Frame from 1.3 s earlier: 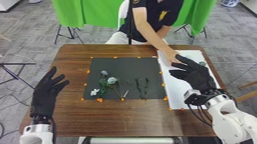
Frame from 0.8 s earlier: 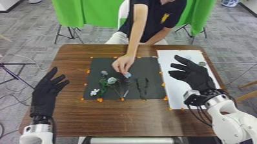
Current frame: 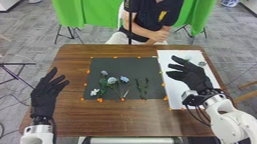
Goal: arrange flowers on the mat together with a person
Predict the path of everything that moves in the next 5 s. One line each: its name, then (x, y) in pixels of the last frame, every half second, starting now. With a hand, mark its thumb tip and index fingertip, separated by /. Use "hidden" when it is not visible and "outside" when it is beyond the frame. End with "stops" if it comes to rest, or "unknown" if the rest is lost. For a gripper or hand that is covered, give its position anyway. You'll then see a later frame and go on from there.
grey flower head: (202, 64) (202, 64) (202, 64) (202, 64) hidden hidden hidden hidden hidden hidden (141, 79)
left black-gloved robot hand: (68, 82)/(64, 76) (68, 82)/(64, 77) (69, 82)/(65, 76) (69, 80)/(65, 75) (70, 78)/(65, 73) (71, 77)/(66, 72) (70, 77)/(66, 71) (70, 78)/(65, 72) (70, 78)/(65, 73) stops
right black-gloved robot hand: (167, 73)/(168, 66) (179, 66)/(179, 60) (197, 58)/(191, 52) (207, 59)/(200, 54) (207, 63)/(203, 60) (205, 65)/(202, 65) (198, 64)/(195, 64) (169, 61)/(166, 60) (148, 69)/(145, 68) (143, 76)/(140, 73) (140, 77)/(136, 70)
human hand on the left: (166, 33)/(167, 37) (139, 39)/(139, 43) (131, 41)/(132, 45) stops

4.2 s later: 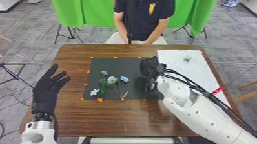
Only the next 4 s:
pale mint flower head: (188, 58) (188, 58) (188, 58) (188, 58) hidden (188, 58) (182, 62) (158, 78) (157, 82)
right black-gloved robot hand: (145, 75)/(142, 74) (142, 76)/(138, 72) (139, 77)/(135, 69) (150, 64)/(149, 56) (172, 69)/(173, 62) (171, 79)/(172, 72) stops
human hand on the left: (131, 42)/(131, 46) (131, 42)/(131, 46) (131, 42)/(131, 46) (133, 42)/(134, 45) (141, 40)/(142, 44) (160, 38)/(164, 42) (176, 59)/(181, 61) (155, 72)/(158, 74) (155, 56)/(159, 55)

